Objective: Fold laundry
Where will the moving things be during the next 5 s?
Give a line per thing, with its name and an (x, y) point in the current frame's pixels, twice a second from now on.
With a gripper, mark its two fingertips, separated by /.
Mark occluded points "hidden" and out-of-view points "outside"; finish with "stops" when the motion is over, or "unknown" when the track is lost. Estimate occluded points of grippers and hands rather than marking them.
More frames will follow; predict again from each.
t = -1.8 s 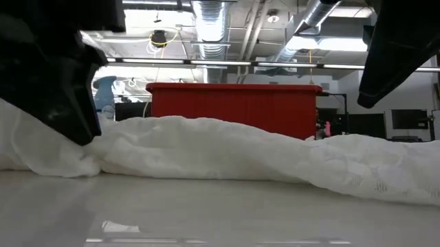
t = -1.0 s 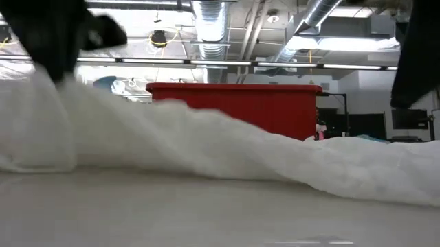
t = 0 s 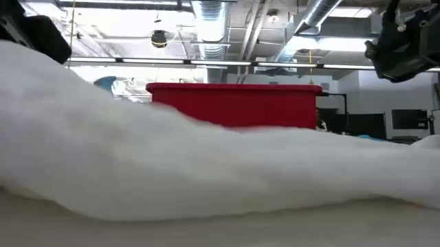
white lace garment: (192, 152) (196, 173) (196, 174) (196, 174) (196, 174) (199, 175) (208, 177) (217, 179) (220, 180) stops
robot's left gripper: outside outside outside outside outside outside outside outside (22, 78)/(22, 78) (47, 167)/(47, 167) (50, 177)/(50, 177)
robot's right gripper: outside outside (351, 86)/(357, 86) (294, 132)/(295, 132) (331, 149)/(331, 149) (296, 146)/(296, 146) (342, 150)/(342, 149) (325, 129)/(326, 128) (315, 150)/(316, 150) (347, 157)/(347, 157) (341, 141)/(343, 141)

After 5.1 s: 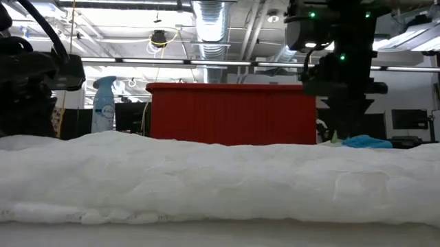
robot's left gripper: (46, 179)/(46, 179) (44, 180)/(44, 180) (44, 180)/(44, 180) (44, 181)/(44, 181) (42, 171)/(42, 171) (97, 82)/(100, 75) (127, 76)/(132, 71) (127, 108)/(131, 105) (125, 139)/(129, 138) (125, 158)/(130, 157) (125, 161)/(129, 160)
robot's right gripper: (339, 141)/(342, 140) (329, 146)/(348, 144) (340, 161)/(352, 161) (375, 155)/(378, 155) (392, 152)/(401, 147) (350, 117)/(366, 116) (316, 136)/(329, 135) (299, 147)/(305, 148) (294, 137)/(298, 138) (297, 139)/(298, 140) (307, 163)/(308, 162)

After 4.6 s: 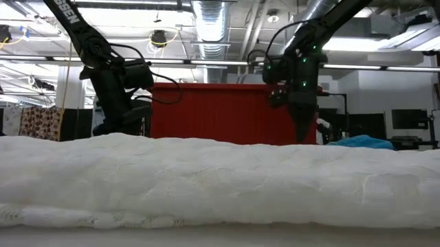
white lace garment: (221, 183) (222, 182) (222, 181) (223, 178) (223, 171) (222, 167) (221, 175) stops
robot's left gripper: (126, 160)/(131, 159) (124, 161)/(128, 160) (129, 156)/(129, 156) (141, 126)/(141, 126) (134, 96)/(134, 96) (112, 86)/(112, 86) (86, 102)/(86, 102) (65, 102)/(61, 96) (118, 85)/(117, 80) (106, 120)/(105, 119) (50, 128)/(52, 124)
robot's right gripper: (298, 144)/(298, 145) (307, 163)/(308, 162) (309, 155)/(309, 155) (304, 127)/(304, 127) (319, 104)/(319, 104) (339, 94)/(339, 94) (366, 133)/(364, 132) (379, 133)/(369, 132) (386, 131)/(373, 130) (387, 130)/(375, 129) (397, 130)/(383, 129)

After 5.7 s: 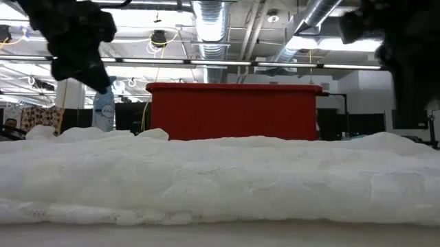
robot's left gripper: (107, 91)/(110, 85) (113, 105)/(116, 99) (107, 123)/(109, 119) (90, 148)/(91, 146) (80, 162)/(82, 159) (107, 122)/(108, 116) (119, 122)/(114, 118) (122, 125)/(110, 119) (117, 152)/(105, 148) (121, 128)/(120, 127) (96, 106)/(96, 106)
robot's right gripper: (413, 118)/(402, 114) (374, 85)/(389, 86) (372, 120)/(389, 116) (384, 158)/(397, 155) (381, 153)/(389, 151) (370, 154)/(386, 148) (363, 147)/(372, 142) (384, 147)/(394, 140) (383, 149)/(394, 143) (382, 149)/(393, 143) (349, 140)/(348, 141)

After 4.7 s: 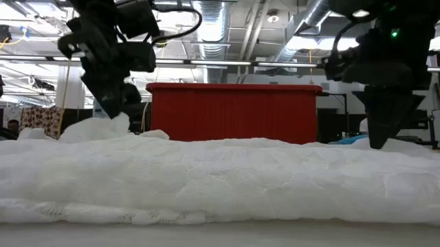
robot's left gripper: (116, 118)/(116, 118) (85, 106)/(85, 106) (70, 107)/(70, 107) (66, 106)/(66, 106) (69, 109)/(69, 109) (67, 110)/(67, 110) (70, 110)/(70, 110) (72, 109)/(72, 109) (67, 109)/(64, 107) (86, 83)/(77, 77) (62, 68)/(42, 62)
robot's right gripper: (377, 149)/(385, 145) (343, 141)/(342, 141) (265, 98)/(267, 104) (202, 58)/(207, 62) (161, 91)/(165, 85) (152, 132)/(152, 116) (158, 144)/(156, 128) (163, 136)/(162, 134) (170, 141)/(170, 141) (170, 143)/(170, 142) (174, 147)/(174, 147)

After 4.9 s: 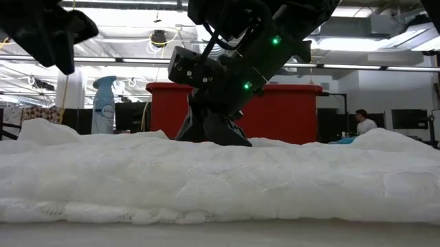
robot's left gripper: (70, 72)/(52, 66) (52, 79)/(23, 75) (50, 122)/(19, 126) (50, 132)/(39, 134) (59, 101)/(59, 101) (57, 85)/(57, 85) (56, 99)/(56, 99) (78, 99)/(78, 99) (78, 118)/(78, 118) (80, 118)/(80, 118) (81, 120)/(81, 120)
robot's right gripper: (174, 147)/(174, 147) (174, 148)/(174, 148) (175, 149)/(175, 149) (176, 150)/(176, 150) (173, 145)/(173, 145) (169, 128)/(169, 128) (160, 114)/(160, 114) (158, 108)/(158, 108) (159, 108)/(159, 108) (162, 113)/(163, 114) (171, 119)/(175, 124)

